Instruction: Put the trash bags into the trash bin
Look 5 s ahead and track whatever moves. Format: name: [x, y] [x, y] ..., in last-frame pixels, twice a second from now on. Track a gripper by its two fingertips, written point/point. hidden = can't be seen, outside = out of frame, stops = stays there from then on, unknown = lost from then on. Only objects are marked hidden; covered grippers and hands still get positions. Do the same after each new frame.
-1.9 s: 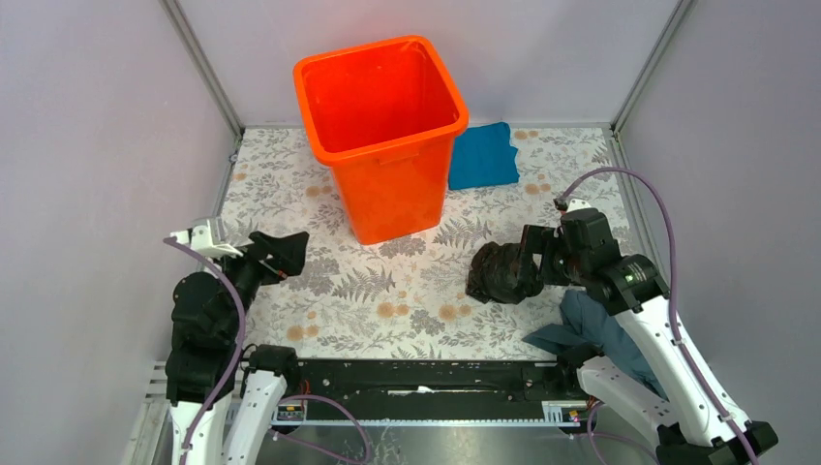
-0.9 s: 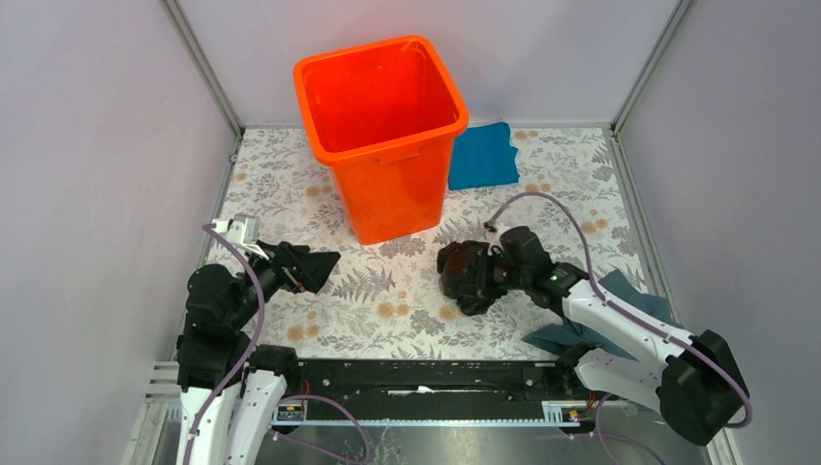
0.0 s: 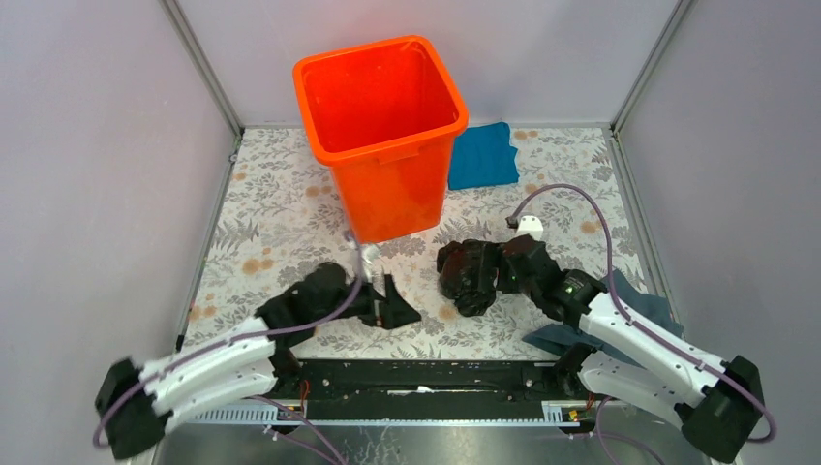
black trash bag: [468, 275] [455, 282] [442, 292] [416, 285] [398, 275] [384, 272] [374, 280] [384, 281] [395, 299] [396, 305] [390, 307]
grey-blue cloth: [609, 326] [609, 326] [609, 326] [609, 326] [613, 331] [614, 333] [614, 333] [614, 332] [611, 328] [609, 326] [623, 341]
robot's left gripper: [399, 310]/[421, 315] [407, 301]/[436, 308] [422, 292]/[438, 297] [410, 285]/[410, 285] [397, 282]/[397, 282] [378, 273]/[378, 273] [369, 268]/[369, 268] [382, 268]/[382, 268] [387, 278]/[393, 278] [367, 282]/[400, 281] [370, 313]/[385, 309]
robot's right gripper: [478, 274]/[512, 273] [460, 287]/[460, 287] [446, 294]/[446, 294] [444, 302]/[461, 297] [396, 311]/[423, 304] [425, 309]/[453, 304] [445, 303]/[475, 292] [413, 317]/[435, 302] [425, 283]/[425, 283] [440, 303]/[463, 297] [419, 327]/[434, 329]

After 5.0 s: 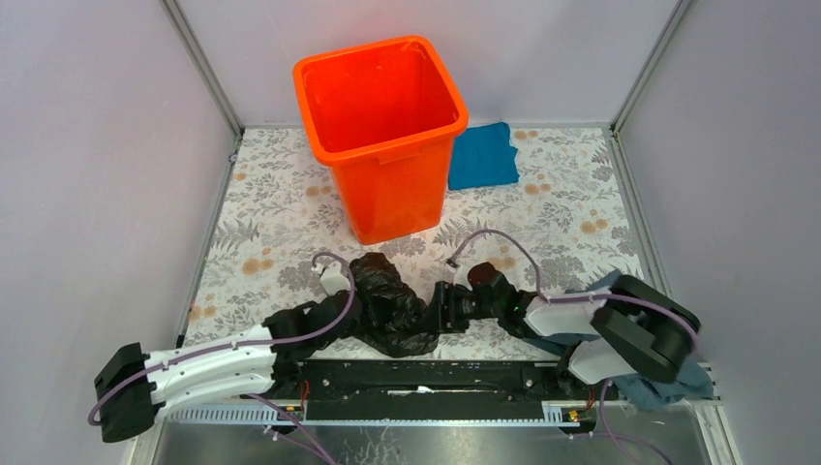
black trash bag: [390, 307] [424, 275] [432, 281] [432, 283] [423, 283] [418, 289] [412, 307] [410, 291] [434, 258] [449, 260] [437, 275]
grey-blue cloth: [625, 343] [612, 328] stops
robot's left gripper: [373, 313]/[386, 309] [369, 281]/[394, 274] [400, 288]/[426, 290] [413, 289]/[413, 289] [408, 279]/[408, 279] [390, 282]/[390, 282] [413, 281]/[413, 281] [414, 276]/[414, 276] [388, 296]/[390, 296] [385, 282]/[410, 287] [395, 277]/[417, 279]
robot's right gripper: [415, 328]/[427, 330] [424, 295]/[424, 295] [434, 302]/[434, 302] [432, 314]/[453, 306] [444, 311]/[451, 309] [455, 313]/[472, 306] [442, 312]/[464, 302] [442, 316]/[448, 315] [471, 261]/[471, 261] [469, 264]/[469, 264] [453, 300]/[453, 300]

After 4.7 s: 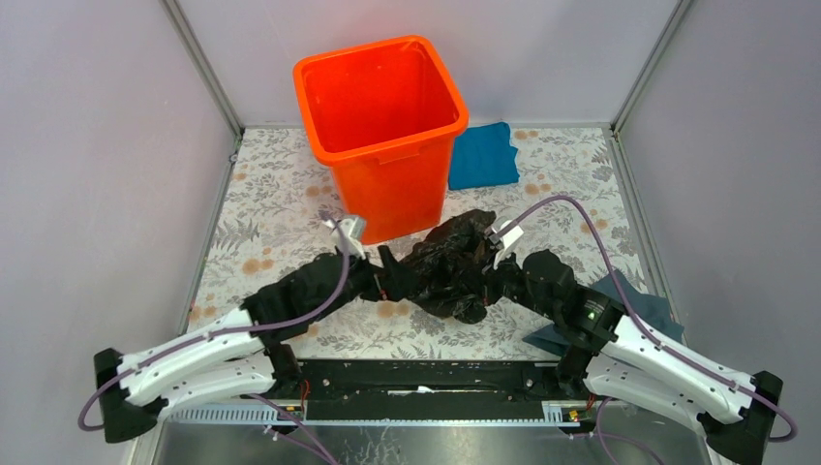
black trash bag: [450, 266] [430, 280] [417, 285] [411, 283] [430, 284] [484, 268] [498, 276] [505, 279] [509, 281] [509, 283] [503, 276]
orange trash bin: [384, 134] [384, 134] [384, 134] [384, 134] [384, 134] [384, 134] [384, 134] [384, 134] [384, 133] [384, 130] [380, 115]
robot's left gripper: [389, 272]/[419, 275] [385, 271]/[387, 271] [386, 269]/[386, 269] [393, 274]/[393, 274] [400, 275]/[400, 275] [370, 254]/[396, 257] [402, 269]/[419, 275] [429, 250]/[458, 265] [455, 210]/[490, 224] [452, 182]/[488, 193] [414, 169]/[449, 177]
robot's right gripper: [460, 273]/[460, 273] [451, 324]/[452, 324] [441, 318]/[461, 305] [433, 274]/[458, 263] [434, 257]/[434, 257] [491, 223]/[491, 223] [487, 212]/[487, 212] [532, 229]/[532, 229] [532, 239]/[532, 239] [535, 241]/[535, 241] [499, 227]/[499, 227]

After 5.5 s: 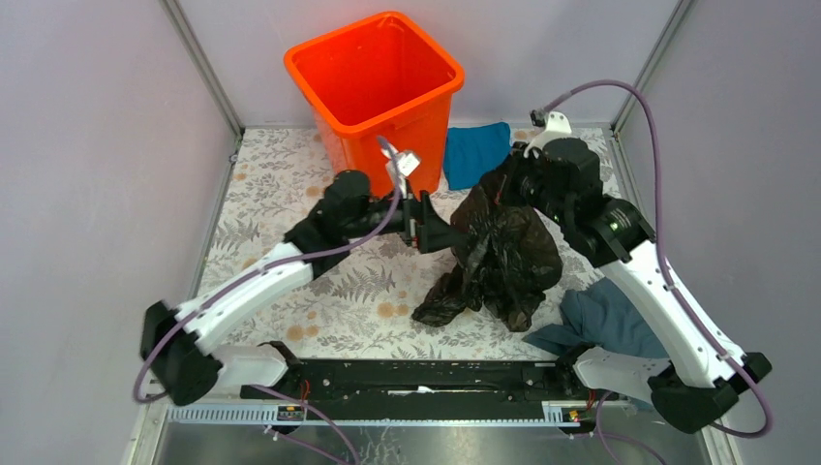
black trash bag: [496, 250] [488, 231] [486, 230] [479, 238] [441, 240] [408, 232] [401, 229] [402, 231] [448, 168] [484, 137] [439, 158]
grey-blue cloth: [608, 333] [608, 333] [608, 333] [608, 333] [608, 333] [614, 339] [621, 344] [626, 344] [624, 340] stops
robot's left gripper: [448, 225]/[465, 237] [439, 234]/[461, 249] [429, 246]/[460, 256] [429, 226]/[429, 226] [354, 198]/[354, 198] [341, 203]/[341, 203] [339, 209]/[339, 209] [346, 212]/[346, 212] [355, 160]/[355, 160] [305, 174]/[305, 174] [320, 123]/[320, 123]
robot's right gripper: [485, 177]/[485, 177] [465, 160]/[465, 160] [460, 157]/[460, 157] [473, 180]/[481, 179] [474, 261]/[503, 245] [467, 249]/[498, 242] [462, 200]/[479, 214] [451, 199]/[463, 213] [486, 150]/[486, 150] [583, 179]/[583, 179] [576, 156]/[576, 156]

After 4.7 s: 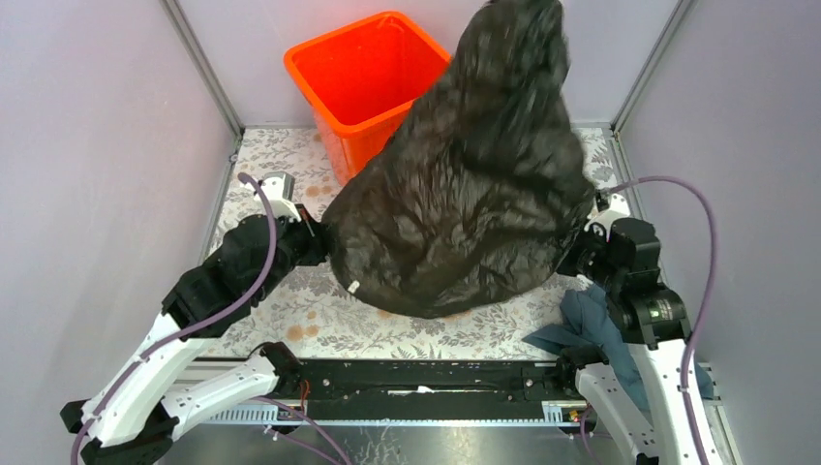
black trash bag: [466, 188] [425, 159] [429, 240] [410, 223] [400, 215] [362, 199] [341, 185] [355, 182] [375, 194] [390, 191] [379, 197]
robot's left gripper: [333, 228]/[333, 228] [312, 188]/[312, 188] [322, 230]/[322, 230] [316, 181]/[316, 181] [265, 145]/[265, 145] [156, 124]/[156, 124] [145, 90]/[145, 90] [271, 65]/[271, 65] [248, 76]/[248, 76] [250, 77]/[250, 77] [197, 52]/[197, 52]
robot's right gripper: [536, 242]/[536, 242] [562, 206]/[562, 206] [544, 242]/[544, 242] [523, 213]/[523, 213] [543, 193]/[543, 193] [556, 144]/[556, 144] [529, 112]/[529, 112] [510, 141]/[510, 141] [525, 134]/[525, 134] [546, 117]/[546, 117] [515, 110]/[515, 110]

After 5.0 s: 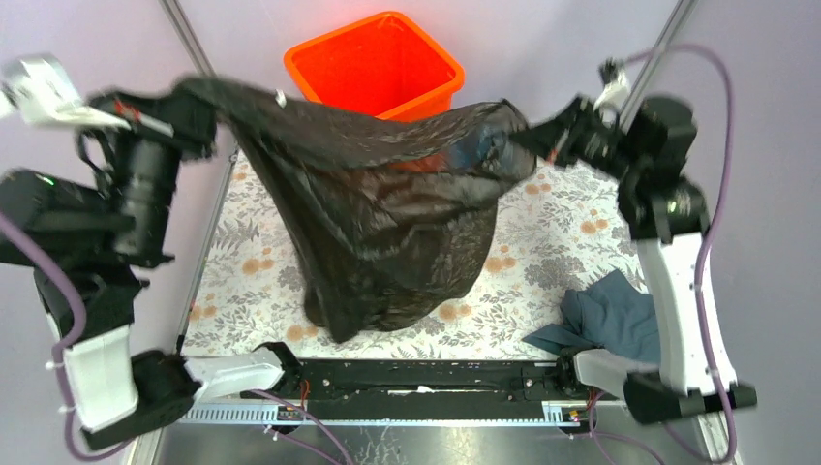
black trash bag: [380, 199] [375, 171] [395, 140] [436, 191] [447, 230] [445, 251] [440, 250] [437, 253] [434, 257] [452, 258] [470, 263]
robot's left gripper: [209, 77]/[209, 77] [151, 122]/[151, 122] [314, 84]/[314, 84] [183, 55]/[183, 55] [342, 66]/[342, 66] [414, 69]/[414, 69] [467, 89]/[467, 89] [470, 93]/[470, 93] [483, 103]/[483, 103] [463, 109]/[489, 119] [325, 115]/[372, 116]
robot's right gripper: [512, 132]/[512, 132] [573, 154]/[573, 154] [556, 144]/[556, 144] [604, 141]/[604, 141] [575, 128]/[575, 128] [518, 104]/[518, 104] [477, 134]/[485, 131] [464, 140]/[490, 116] [441, 134]/[468, 106] [447, 143]/[447, 143] [533, 163]/[533, 163]

